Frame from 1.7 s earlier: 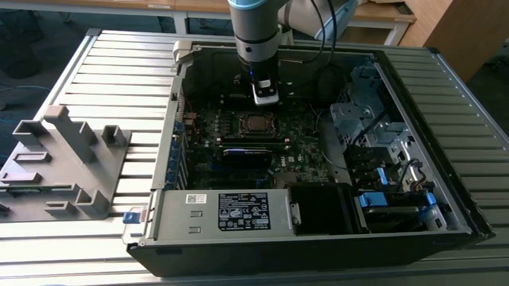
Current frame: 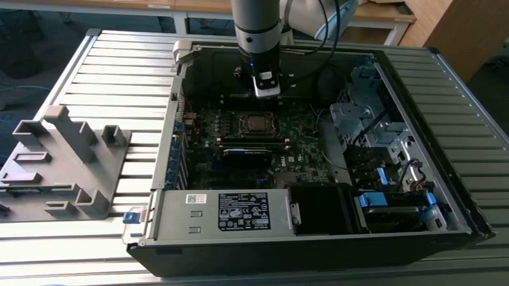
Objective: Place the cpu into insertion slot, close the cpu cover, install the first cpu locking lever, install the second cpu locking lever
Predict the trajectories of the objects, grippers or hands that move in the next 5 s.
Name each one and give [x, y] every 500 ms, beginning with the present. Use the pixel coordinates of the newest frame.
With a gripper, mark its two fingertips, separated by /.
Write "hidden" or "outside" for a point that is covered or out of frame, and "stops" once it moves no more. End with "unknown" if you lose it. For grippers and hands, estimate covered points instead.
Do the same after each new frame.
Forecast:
gripper: [264, 104]/[264, 104] [263, 108]/[263, 108] [262, 113]/[261, 113] [261, 116]/[260, 116] stops

